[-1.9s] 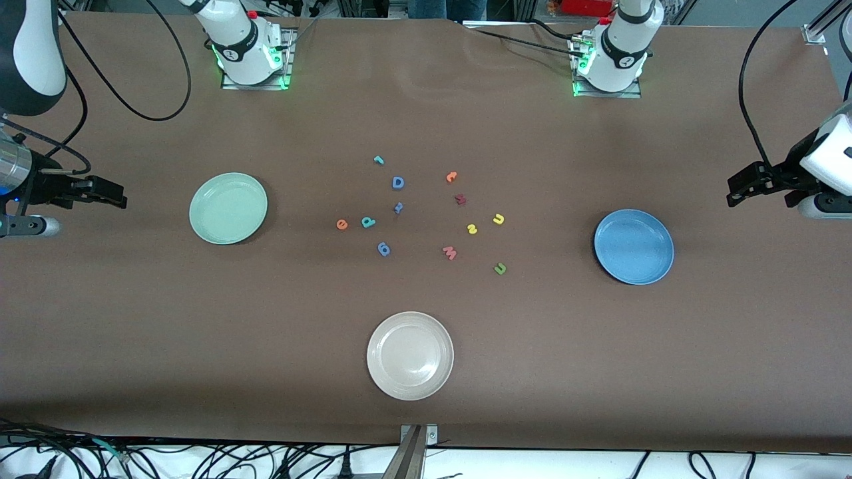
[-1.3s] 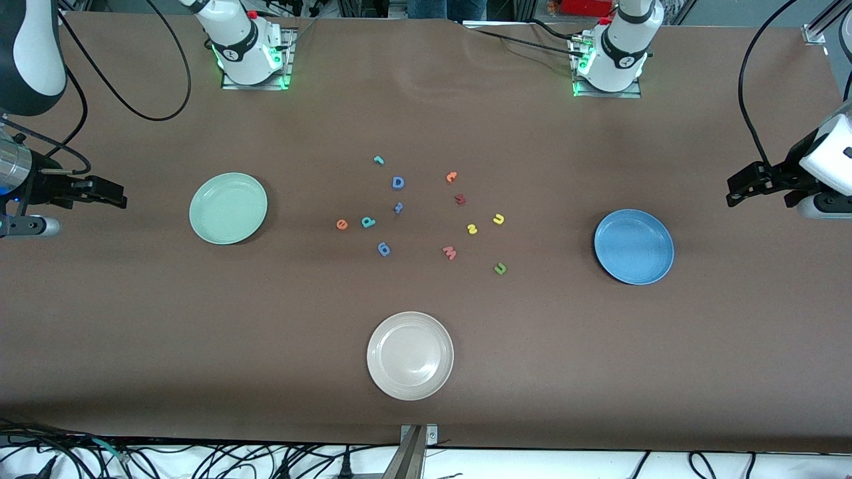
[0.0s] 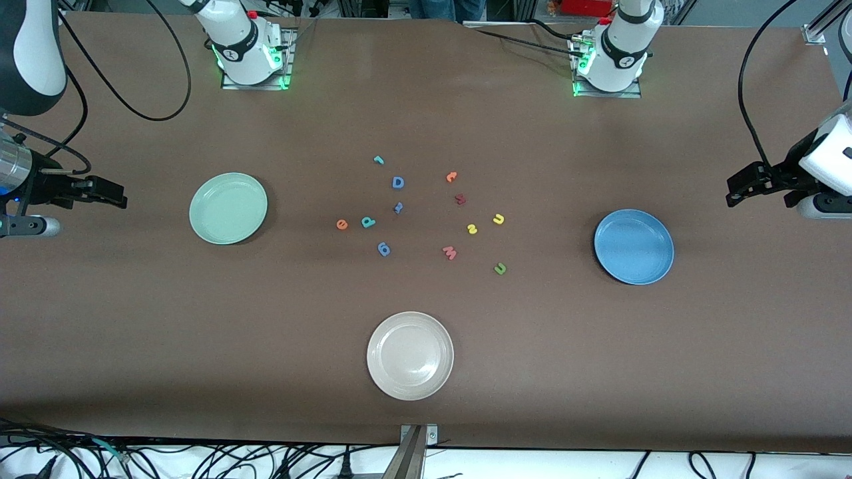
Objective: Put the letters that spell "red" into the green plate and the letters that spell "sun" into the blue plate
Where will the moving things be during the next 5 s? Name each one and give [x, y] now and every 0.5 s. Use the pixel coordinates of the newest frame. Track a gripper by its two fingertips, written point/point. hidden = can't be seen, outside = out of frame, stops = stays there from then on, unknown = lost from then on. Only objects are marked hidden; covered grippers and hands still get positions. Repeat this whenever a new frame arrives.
robot's right gripper: [75, 204]/[124, 204] [80, 205]/[129, 204] [115, 205]/[163, 206] [168, 204]/[213, 212] [238, 216]/[277, 227] [291, 211]/[325, 223] [316, 214]/[346, 228] [328, 214]/[355, 229] [335, 213]/[358, 227] stops

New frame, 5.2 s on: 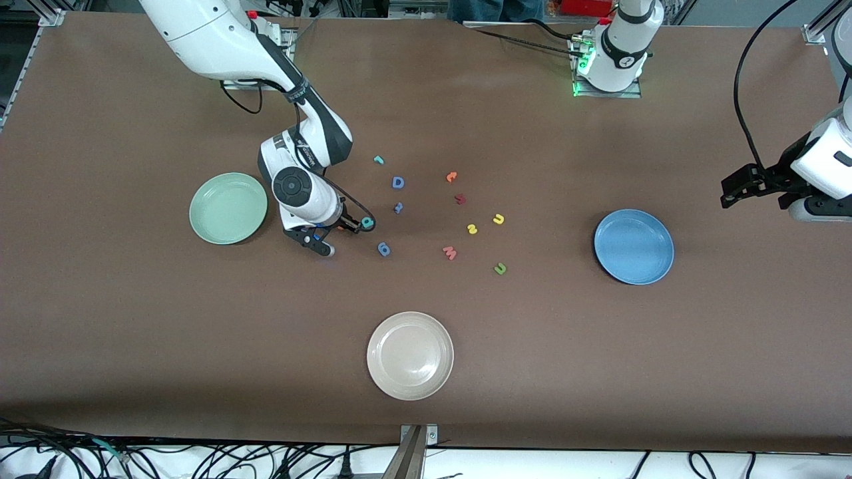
robot's left gripper: [724, 205]/[777, 206] [722, 205]/[775, 207] [687, 212]/[736, 216] [566, 225]/[605, 236] [511, 226]/[547, 236] [476, 238]/[510, 251] [480, 227]/[512, 240] [476, 210]/[506, 224] [482, 215]/[513, 227] [485, 216]/[516, 229] [490, 223]/[522, 234]
robot's right gripper: [337, 218]/[354, 228] [339, 222]/[347, 226] [333, 221]/[341, 226] [288, 215]/[298, 220] [223, 206]/[234, 210] [208, 188]/[218, 190] [210, 186]/[220, 188] [204, 185]/[224, 190] [197, 186]/[221, 192] [222, 189]/[253, 202] [285, 193]/[315, 215]

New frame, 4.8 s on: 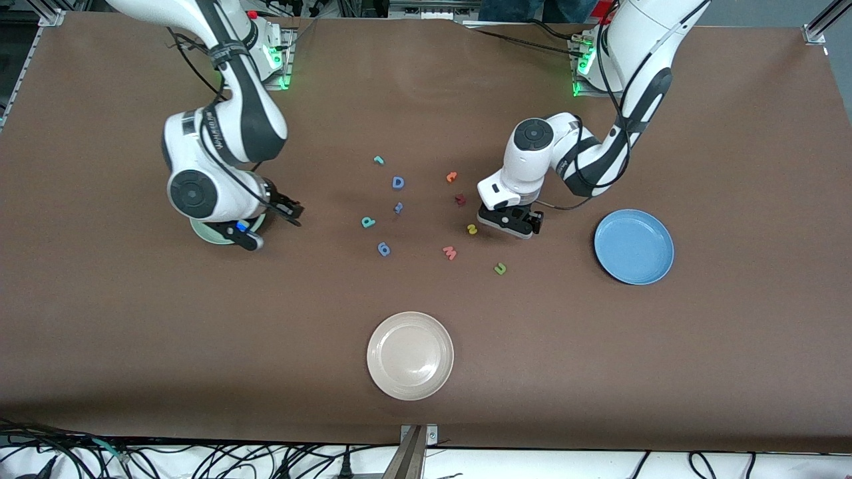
teal letter d: [367, 222] [367, 222] [367, 222] [365, 222] [356, 222] [347, 222] [291, 218] [232, 213] hidden hidden hidden
robot's left gripper: [491, 221]/[523, 234] [490, 217]/[524, 229] [490, 216]/[522, 230] [484, 215]/[515, 232] [481, 210]/[510, 226] [480, 204]/[509, 221] [487, 210]/[516, 226] [487, 211]/[516, 226] [486, 213]/[515, 228] [482, 212]/[508, 225] [489, 219]/[501, 225]
robot's right gripper: [267, 187]/[297, 206] [314, 204]/[340, 228] [345, 207]/[366, 233] [358, 210]/[375, 235] [367, 220]/[374, 230] [362, 223]/[368, 231] [285, 212]/[293, 220] [219, 212]/[229, 216] [219, 209]/[229, 212] [228, 210]/[237, 212] [230, 209]/[241, 212]

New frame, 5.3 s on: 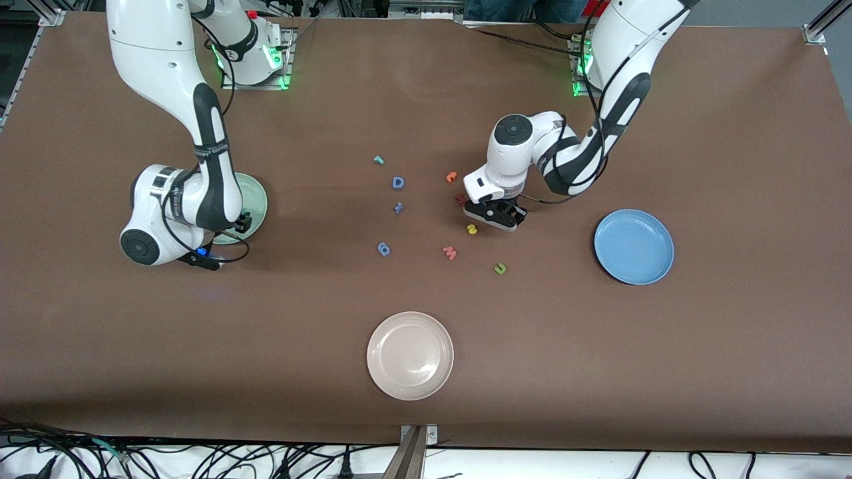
robot's left gripper: [491, 221]/[501, 225] [492, 223]/[503, 227] [499, 229]/[510, 233] [507, 234]/[517, 237] [551, 241]/[561, 244] [625, 249]/[636, 254] [624, 245]/[648, 256] [590, 248]/[626, 247] [532, 249]/[563, 235] [495, 265]/[520, 243] [490, 277]/[512, 252]
robot's right gripper: [225, 208]/[247, 215] [241, 193]/[270, 209] [304, 169]/[331, 188] [342, 163]/[367, 181] [359, 155]/[379, 174] [370, 149]/[388, 168] [373, 144]/[389, 161] [378, 148]/[391, 162] [375, 151]/[390, 164] [374, 150]/[386, 160] [375, 152]/[384, 159]

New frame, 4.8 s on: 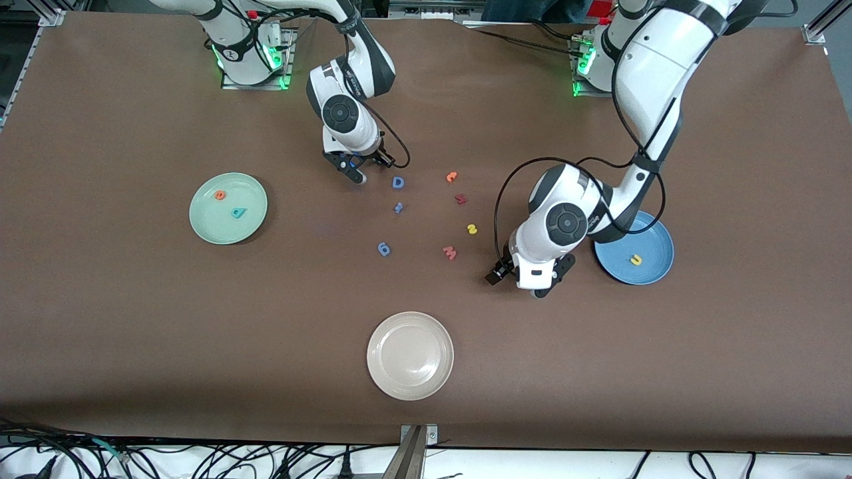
robot's left gripper: [490, 274]/[514, 250] [490, 280]/[510, 256] [486, 280]/[505, 257] [489, 277]/[497, 267] [508, 281]/[514, 273] [569, 267]/[578, 261] [610, 258]/[620, 254] [617, 252]/[627, 249] [606, 245]/[639, 238] [529, 237]/[562, 226] [481, 232]/[510, 217]
robot's right gripper: [374, 151]/[385, 160] [376, 153]/[383, 158] [376, 153]/[383, 158] [373, 157]/[380, 163] [358, 169]/[366, 175] [312, 180]/[320, 185] [250, 188]/[259, 192] [226, 189]/[239, 193] [217, 189]/[243, 198] [178, 189]/[210, 200] [126, 184]/[168, 197]

